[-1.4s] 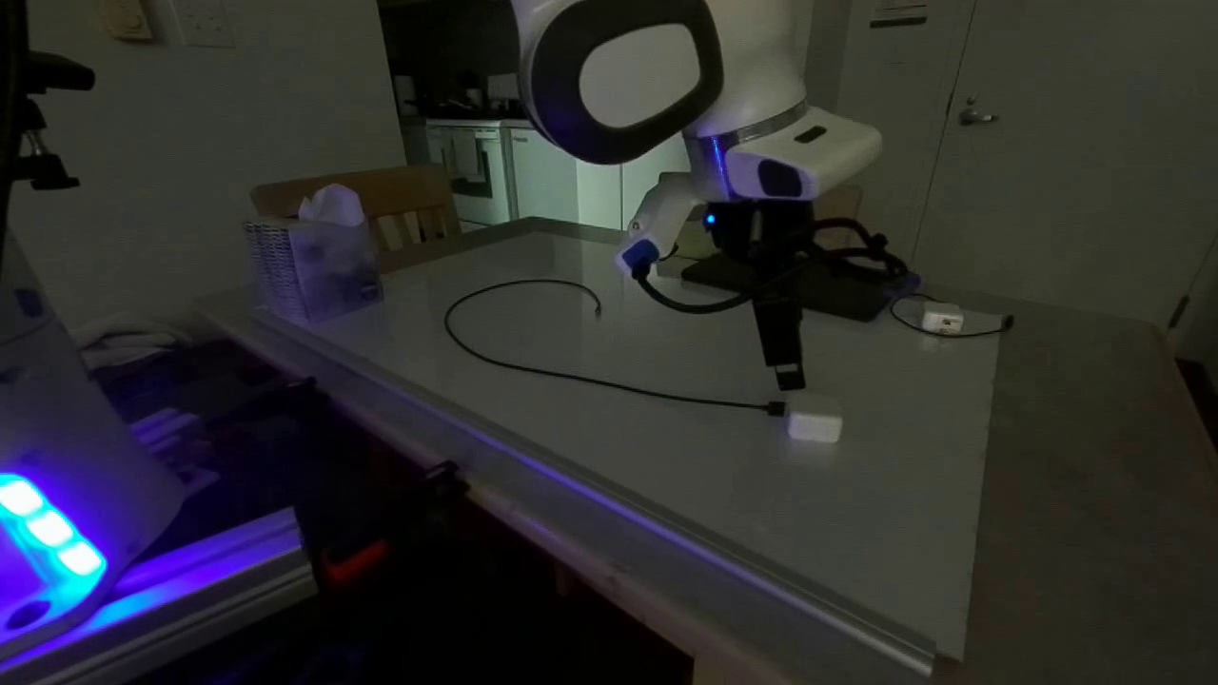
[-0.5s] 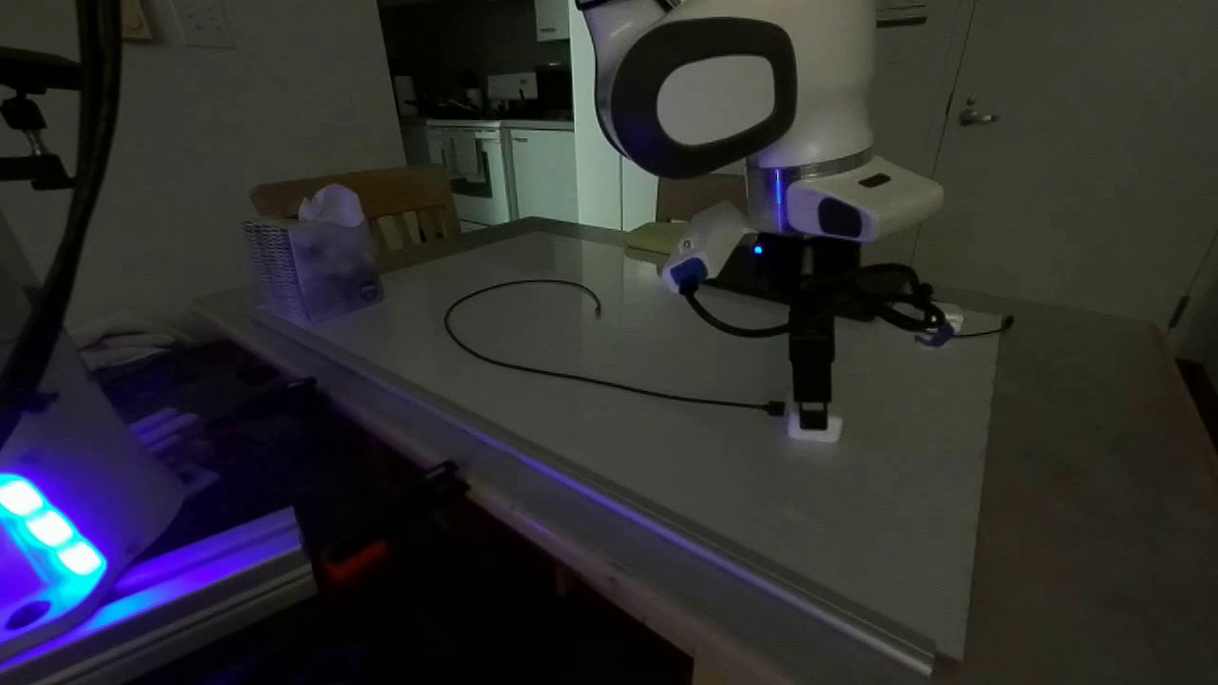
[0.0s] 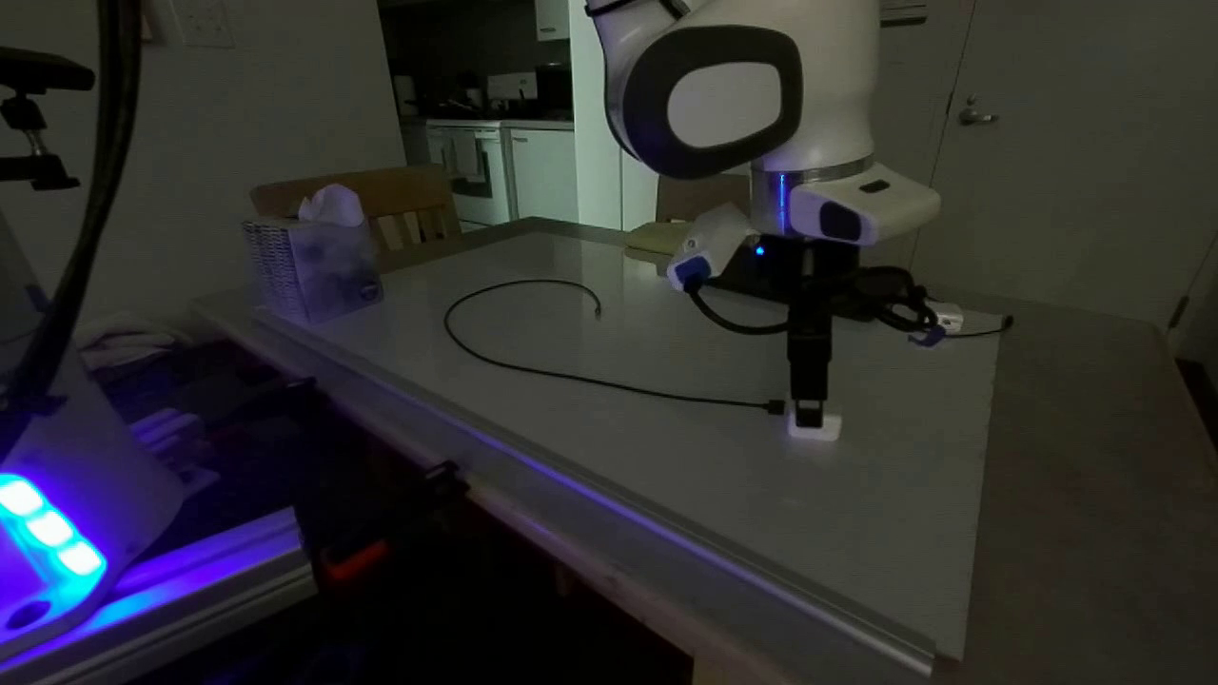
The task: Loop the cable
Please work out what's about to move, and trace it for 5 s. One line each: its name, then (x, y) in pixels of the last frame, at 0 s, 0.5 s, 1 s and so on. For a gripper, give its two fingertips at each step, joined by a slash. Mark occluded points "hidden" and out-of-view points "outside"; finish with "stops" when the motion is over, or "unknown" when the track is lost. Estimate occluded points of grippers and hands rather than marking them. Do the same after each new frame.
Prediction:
white charger: (814, 421) (809, 413) (803, 405) (796, 397) (785, 387) (757, 361) (719, 325) (722, 324) (724, 318) (712, 306) (700, 293)
black cable: (561, 350) (559, 349) (557, 347) (552, 345) (546, 343) (536, 338) (521, 329) stops
gripper: (813, 422)/(810, 370) (808, 429)/(808, 383) (805, 423)/(805, 393) (785, 407)/(781, 380) (787, 410)/(784, 383) (733, 352)/(721, 332) (720, 338)/(705, 320) (731, 336)/(709, 320) (739, 330)/(712, 318) (710, 315)/(682, 306) (718, 300)/(688, 293)

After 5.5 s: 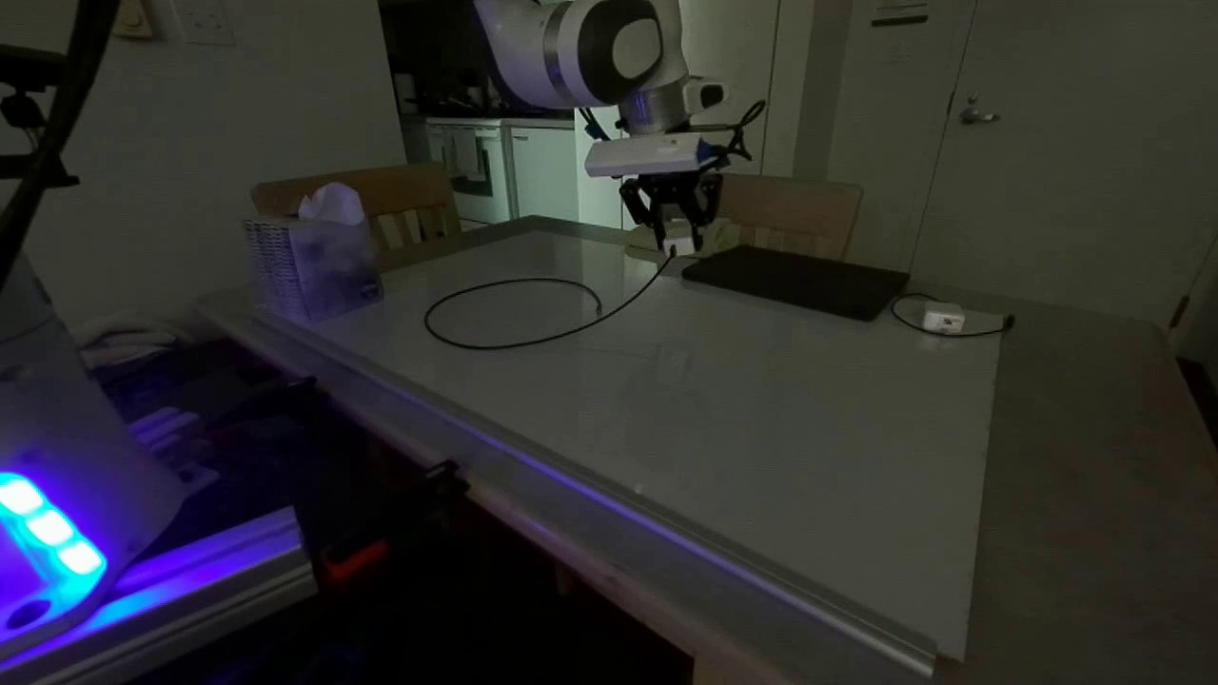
white charger: (679, 240) (670, 236) (639, 236) (638, 238) (627, 243) (616, 248) (597, 250) (595, 248) (611, 243) stops
black cable: (533, 312) (533, 310) (529, 308) (529, 308) (529, 310) (529, 310) (528, 309) (537, 306) (551, 302) stops
gripper: (695, 246)/(663, 246) (684, 240)/(652, 242) (656, 236)/(625, 242) (654, 237)/(623, 243) (644, 242)/(615, 250) (623, 245)/(599, 257) (608, 245)/(587, 258) (594, 247)/(581, 260) (627, 235)/(618, 249) (622, 234)/(614, 249) (616, 238)/(613, 254)

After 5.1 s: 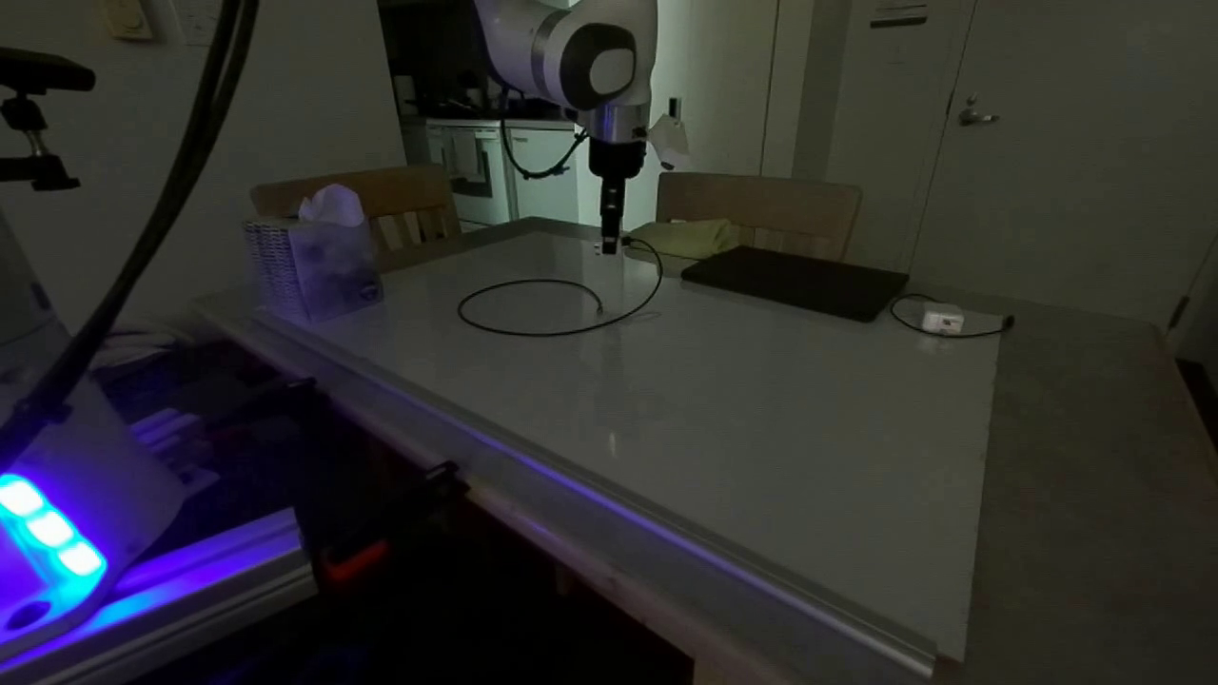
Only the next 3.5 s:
white charger: (609, 240) (597, 235) (554, 247) (537, 251) (538, 250) (539, 254) stops
gripper: (611, 235)/(611, 251) (592, 232)/(601, 247) (544, 240)/(559, 252) (527, 259)/(543, 268) (540, 248)/(547, 257) (530, 258)/(534, 267) (542, 258)/(542, 269) (546, 259)/(544, 270)

